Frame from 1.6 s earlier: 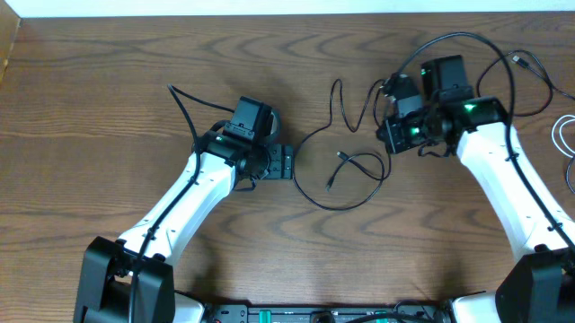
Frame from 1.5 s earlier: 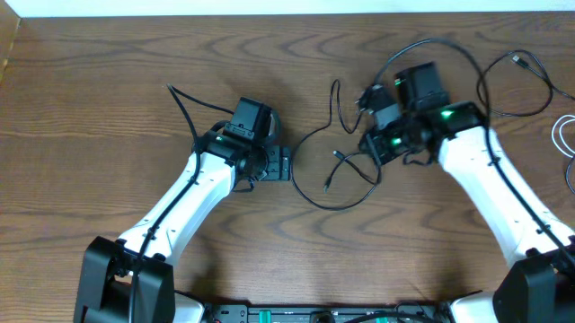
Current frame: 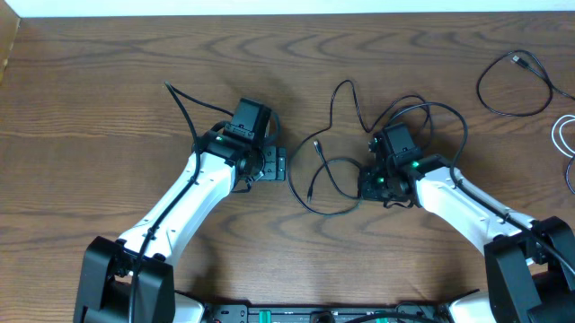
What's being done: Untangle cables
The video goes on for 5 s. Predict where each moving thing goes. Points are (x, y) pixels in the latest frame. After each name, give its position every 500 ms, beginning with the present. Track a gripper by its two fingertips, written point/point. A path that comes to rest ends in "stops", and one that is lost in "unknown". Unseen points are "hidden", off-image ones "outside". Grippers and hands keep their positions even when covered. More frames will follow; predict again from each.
long black USB cable: (356, 150) (412, 144) (469, 138) (514, 134) stops
robot's left gripper: (245, 167)/(280, 166) (245, 167)/(280, 166) (245, 167)/(280, 166) (245, 161)/(284, 161) (244, 160)/(283, 160) (243, 162)/(283, 161) (243, 162)/(282, 162) (241, 160)/(280, 160) (199, 201)/(240, 192) (179, 194)/(222, 184) (178, 195)/(222, 185)
robot's right gripper: (363, 189)/(363, 189) (516, 97)/(516, 97) outside (521, 143)/(556, 169) (532, 133)/(563, 154) outside (545, 199)/(546, 201) (450, 140)/(464, 143) (442, 149)/(475, 152) (449, 176)/(503, 181) (450, 184)/(504, 190)

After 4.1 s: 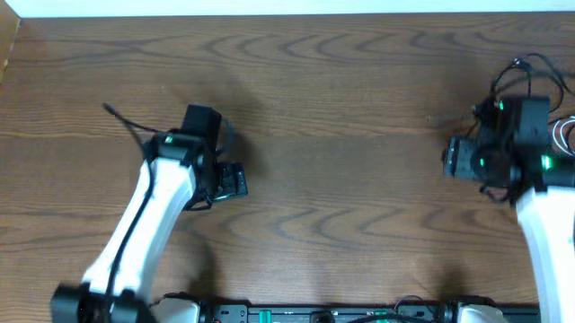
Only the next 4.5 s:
robot's left gripper: (197, 199)/(238, 189) (178, 194)/(222, 184) (178, 195)/(222, 185) (178, 195)/(222, 185) (178, 195)/(222, 185) (178, 195)/(222, 185) (177, 188)/(219, 186) (163, 182)/(207, 179) stops
robot's right gripper: (445, 155)/(482, 159) (448, 181)/(502, 186) (459, 163)/(516, 169) (454, 167)/(511, 167) (432, 180)/(483, 178) stops

